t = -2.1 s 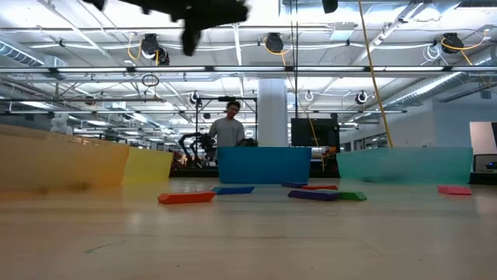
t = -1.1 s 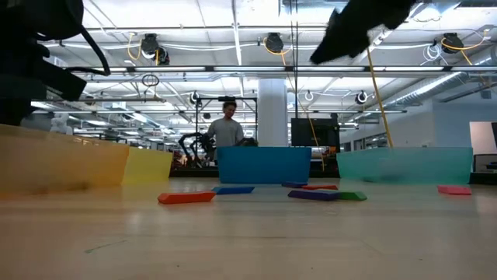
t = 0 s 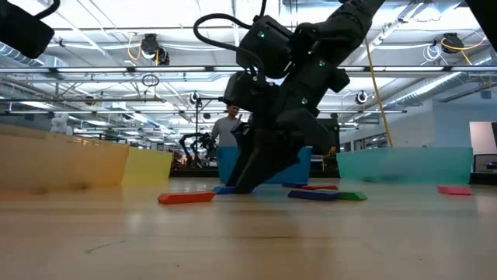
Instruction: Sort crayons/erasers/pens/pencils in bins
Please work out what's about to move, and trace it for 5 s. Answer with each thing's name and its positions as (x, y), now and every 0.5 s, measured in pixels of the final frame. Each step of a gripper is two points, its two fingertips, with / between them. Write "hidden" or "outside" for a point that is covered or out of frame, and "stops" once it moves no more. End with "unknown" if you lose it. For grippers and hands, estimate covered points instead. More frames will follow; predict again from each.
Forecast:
blue crayon: (233, 190) (236, 190) (235, 135) (214, 38) (213, 36) (176, 67) (127, 115) (123, 145) hidden hidden hidden
dark indigo crayon: (295, 184) (295, 184) (295, 184) (295, 184) (295, 184) (295, 184) (295, 184) (295, 184) (292, 184) (294, 183) (272, 134)
robot's left gripper: outside outside (98, 83)/(123, 61) (193, 64)/(212, 33) (210, 45)/(221, 23) (213, 38)/(214, 36) (125, 111)/(126, 111) (122, 148)/(127, 149) (116, 137)/(135, 135) (117, 113)/(136, 106) (134, 98)/(146, 79)
robot's right gripper: (272, 219)/(262, 214) (283, 217)/(276, 215) (241, 141)/(239, 139) (223, 41)/(223, 43) (219, 33)/(221, 36) (219, 30)/(222, 36) (280, 88)/(289, 91) (292, 157)/(311, 158) (287, 186)/(308, 186) (303, 193)/(312, 192) (275, 135)/(278, 135)

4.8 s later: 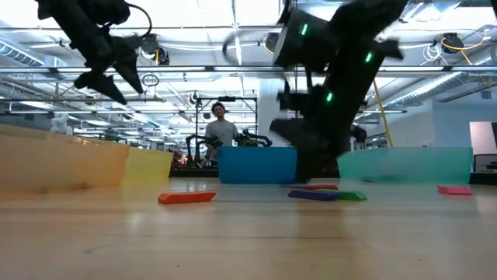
dark indigo crayon: (296, 182) (237, 61) (231, 37) (231, 38) (211, 71) (162, 117) (133, 145) hidden hidden hidden hidden
robot's left gripper: (126, 106)/(142, 95) (157, 65)/(168, 33) (223, 52)/(233, 16) (238, 44)/(239, 39) (216, 72)/(217, 70) (126, 136)/(127, 136) (140, 152)/(142, 152) (148, 173)/(150, 173) (132, 157)/(148, 157) (124, 97)/(139, 91) (123, 78)/(134, 65)
robot's right gripper: (300, 179)/(304, 178) (248, 64)/(251, 65) (240, 40)/(243, 42) (240, 40)/(244, 41) (244, 39)/(253, 46) (274, 59)/(279, 67) (310, 72)/(309, 79) (335, 74)/(333, 87) (348, 99)/(338, 104) (332, 173)/(323, 164) (330, 182)/(310, 177)

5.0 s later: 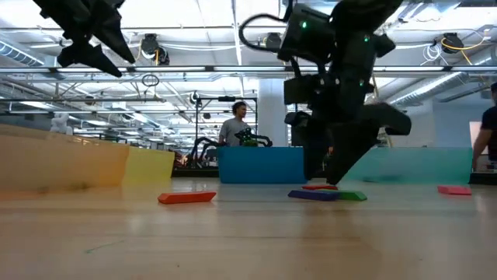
red crayon: (320, 187) (319, 187) (310, 150) (299, 97) (282, 67) (277, 62) (276, 62) (200, 82) (141, 124) (142, 146) hidden
robot's left gripper: (123, 78)/(134, 65) (146, 37)/(155, 14) (173, 51)/(185, 26) (213, 76)/(234, 30) (253, 87)/(268, 48) (269, 80)/(276, 54) (275, 61)/(276, 57) (217, 76)/(218, 74) (129, 126)/(130, 126) (145, 143)/(147, 143) (134, 165)/(137, 165)
robot's right gripper: (330, 182)/(310, 177) (334, 199)/(320, 196) (333, 188)/(326, 186) (300, 89)/(297, 89) (283, 66)/(283, 66) (278, 58)/(277, 58) (275, 58)/(275, 59) (296, 61)/(293, 65) (319, 71)/(321, 80) (412, 107)/(425, 113) (441, 101)/(457, 109)

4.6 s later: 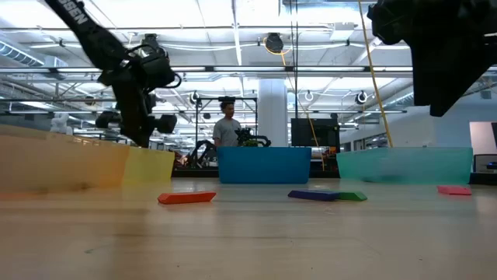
pink crayon: (454, 190) (454, 190) (454, 190) (450, 189) (439, 186) (404, 167) (271, 80) (231, 73) (231, 70) (233, 64) (252, 58)
robot's left gripper: (146, 147)/(147, 147) (129, 170)/(134, 170) (120, 164)/(136, 164) (126, 127)/(142, 124) (135, 113)/(150, 106) (171, 77)/(176, 55) (182, 83)/(190, 52) (209, 88)/(218, 55) (248, 77)/(256, 48) (247, 71)/(254, 47) (248, 66)/(253, 41)
robot's right gripper: (419, 106)/(433, 113) (448, 103)/(465, 111) (446, 120)/(483, 118) (437, 190)/(476, 191) (444, 193)/(466, 193) (398, 167)/(406, 167) (266, 61)/(269, 65) (234, 76)/(237, 79) (235, 74)/(238, 76) (240, 65)/(243, 68) (262, 59)/(264, 62)

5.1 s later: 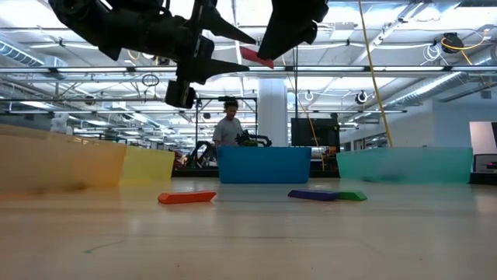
pink crayon: (256, 58) (215, 81) (173, 105) (131, 129) hidden hidden hidden hidden hidden hidden hidden
green crayon: (342, 195) (342, 195) (342, 195) (342, 195) (342, 195) (342, 195) (342, 195) (342, 195) (342, 195) (346, 142) (294, 67)
robot's left gripper: (248, 64)/(254, 40) (251, 59)/(253, 48) (228, 74)/(229, 72) (131, 130)/(132, 130) (134, 157)/(136, 157) (133, 169)/(146, 170) (124, 116)/(140, 115) (125, 108)/(141, 106) (130, 111)/(146, 106) (151, 97)/(163, 76) (204, 54)/(209, 22)
robot's right gripper: (261, 58)/(263, 61) (255, 55)/(257, 57) (265, 48)/(270, 58) (301, 106)/(315, 117) (360, 157)/(368, 161) (349, 159)/(359, 164) (329, 174)/(339, 178) (338, 211)/(339, 204) (370, 221)/(368, 216) (365, 161)/(363, 161) (270, 45)/(271, 47)

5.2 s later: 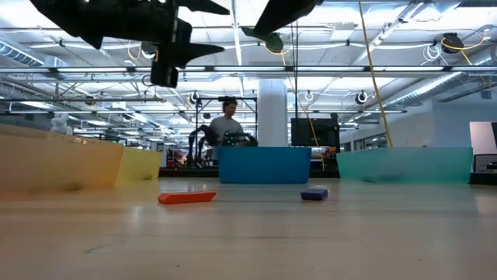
green crayon: (261, 36) (258, 40) (258, 38) (255, 40) (214, 75) (116, 129) hidden hidden hidden hidden hidden
robot's left gripper: (222, 46)/(227, 11) (252, 55)/(257, 19) (263, 39)/(266, 19) (264, 34)/(264, 31) (218, 75)/(219, 73) (120, 127)/(121, 127) (97, 167)/(102, 167) (104, 164)/(121, 168) (113, 113)/(131, 114) (124, 91)/(138, 80) (128, 86)/(141, 74)
robot's right gripper: (257, 33)/(258, 34) (252, 36)/(253, 37) (253, 32)/(254, 33) (259, 26)/(262, 33) (316, 9)/(313, 24) (352, 40)/(342, 55) (371, 46)/(352, 62) (369, 82)/(343, 93) (318, 148)/(290, 149) (345, 199)/(308, 193) (345, 201)/(324, 198)

